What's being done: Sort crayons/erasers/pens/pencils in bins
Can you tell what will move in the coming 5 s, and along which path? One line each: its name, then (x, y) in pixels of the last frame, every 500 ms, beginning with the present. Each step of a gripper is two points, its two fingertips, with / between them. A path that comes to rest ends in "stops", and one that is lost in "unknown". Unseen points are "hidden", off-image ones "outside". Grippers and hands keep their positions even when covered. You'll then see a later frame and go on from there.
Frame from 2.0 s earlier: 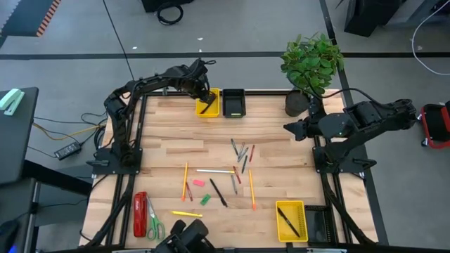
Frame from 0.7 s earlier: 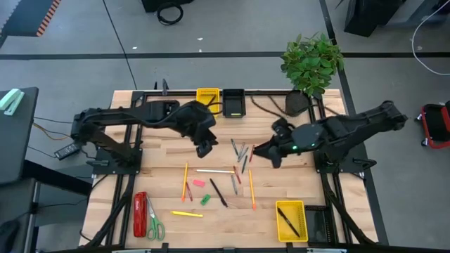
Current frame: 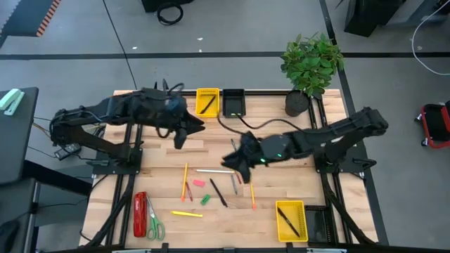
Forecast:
white pencil: (215, 171) (215, 171) (215, 171) (215, 171) (215, 171) (215, 171) (215, 171) (215, 171) hidden (234, 141) (241, 126)
robot's left gripper: (203, 124)/(205, 128) (178, 116)/(177, 122) (166, 109)/(164, 115) (167, 108)/(165, 114) (179, 106)/(178, 109) (194, 94)/(193, 98) (181, 105)/(178, 110) (184, 114)/(184, 118) (185, 118)/(185, 122) (184, 122)/(184, 125) (183, 124)/(183, 127)
robot's right gripper: (219, 162)/(221, 158) (194, 162)/(196, 157) (193, 169)/(196, 164) (204, 169)/(206, 164) (206, 170)/(208, 165) (207, 169)/(208, 164) (206, 173)/(208, 169) (215, 176)/(216, 171) (225, 178)/(225, 173) (229, 178)/(230, 174) (231, 178)/(232, 173)

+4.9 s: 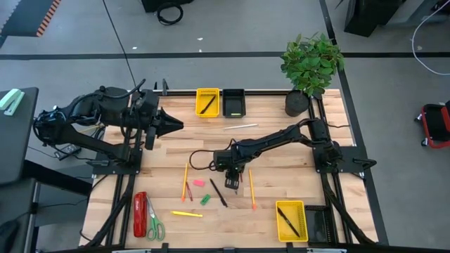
white pencil: (241, 126) (241, 126) (241, 126) (241, 126) (241, 126) (241, 126) (241, 126) (242, 129) (241, 135) (250, 140) (267, 160)
robot's right gripper: (230, 179)/(231, 174) (236, 166)/(238, 162) (237, 150)/(241, 147) (229, 132)/(230, 127) (227, 134)/(228, 129) (228, 133)/(229, 128) (227, 132)/(228, 127) (227, 135)/(228, 131) (228, 135)/(228, 134) (231, 131)/(232, 130) (255, 141)/(256, 141)

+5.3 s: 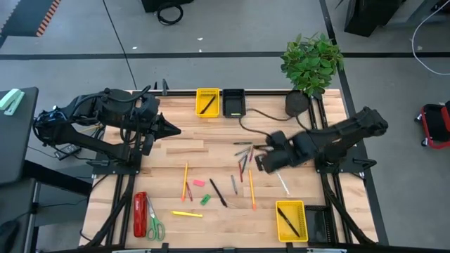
white pencil: (280, 179) (295, 195) (308, 207) (314, 213) (317, 218) (319, 221) (315, 224) (316, 222) stops
robot's left gripper: (181, 132)/(181, 132) (176, 131)/(176, 131) (173, 121)/(173, 121) (174, 117)/(174, 118) (177, 120)/(178, 121) (177, 126)/(177, 127) (177, 127)/(177, 127) (178, 123)/(178, 124) (179, 118)/(180, 118) (183, 119)/(183, 120) (188, 123)/(189, 124)
robot's right gripper: (270, 158)/(271, 158) (289, 180)/(290, 179) (298, 191)/(299, 190) (299, 192)/(300, 191) (302, 202)/(302, 201) (301, 208)/(304, 205) (298, 207)/(300, 204) (289, 198)/(291, 196) (280, 187)/(283, 185) (285, 198)/(289, 198) (287, 196)/(291, 196)

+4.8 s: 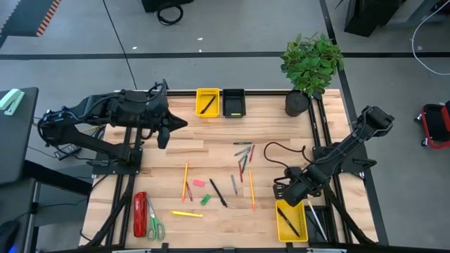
robot's left gripper: (187, 123)/(188, 124) (191, 124)/(191, 125) (191, 124)/(192, 125) (191, 123)/(192, 124) (186, 126)/(186, 128) (185, 140)/(186, 144) (197, 152)/(197, 156) (216, 162)/(215, 165) (217, 167)/(215, 171) (217, 172)/(213, 177) (213, 172)/(209, 176)
robot's right gripper: (287, 197)/(291, 197) (287, 198)/(289, 198) (288, 200)/(290, 200) (289, 203)/(291, 203) (281, 199)/(283, 199) (265, 182)/(266, 182) (253, 168)/(254, 166) (267, 150)/(268, 149) (272, 146)/(273, 146) (264, 130)/(265, 130) (252, 122)/(253, 121)

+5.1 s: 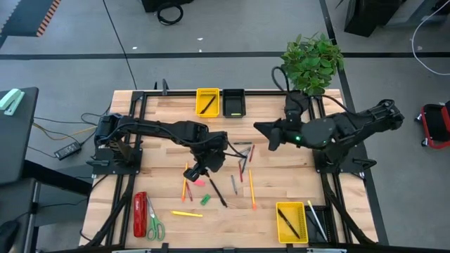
black pen: (219, 193) (219, 193) (219, 193) (219, 193) (219, 192) (219, 191) (219, 190) (216, 169) (210, 111) (210, 97) (208, 97)
robot's left gripper: (213, 172)/(209, 177) (210, 168)/(204, 176) (210, 165)/(206, 174) (213, 168)/(209, 175) (218, 182)/(213, 187) (217, 184)/(212, 188) (216, 185)/(215, 187) (209, 166)/(208, 168) (210, 108)/(211, 109) (204, 98)/(205, 99) (203, 101)/(205, 102)
robot's right gripper: (254, 125)/(255, 125) (275, 158)/(277, 157) (275, 162)/(276, 161) (274, 159)/(275, 158) (275, 161)/(277, 161) (280, 168)/(281, 168) (281, 169)/(282, 168) (286, 178)/(287, 178) (281, 166)/(282, 165) (282, 136)/(283, 136) (290, 124)/(291, 124)

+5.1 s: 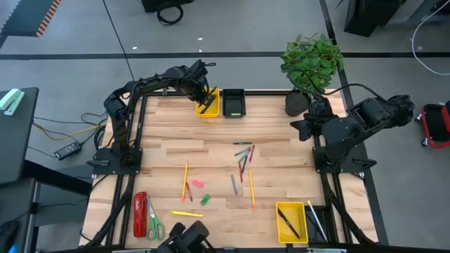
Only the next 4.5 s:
robot's left gripper: (203, 102)/(205, 103) (202, 102)/(206, 104) (190, 113)/(193, 115) (209, 145)/(210, 148) (231, 141)/(233, 145) (236, 133)/(237, 136) (240, 137)/(241, 139) (239, 140)/(239, 144) stops
robot's right gripper: (291, 124)/(292, 124) (291, 124)/(292, 124) (291, 125)/(292, 124) (285, 151)/(286, 150) (282, 172)/(283, 171) (274, 152)/(274, 151) (254, 135)/(255, 134) (248, 141)/(249, 140) (253, 142)/(254, 140) (254, 150)/(255, 149)

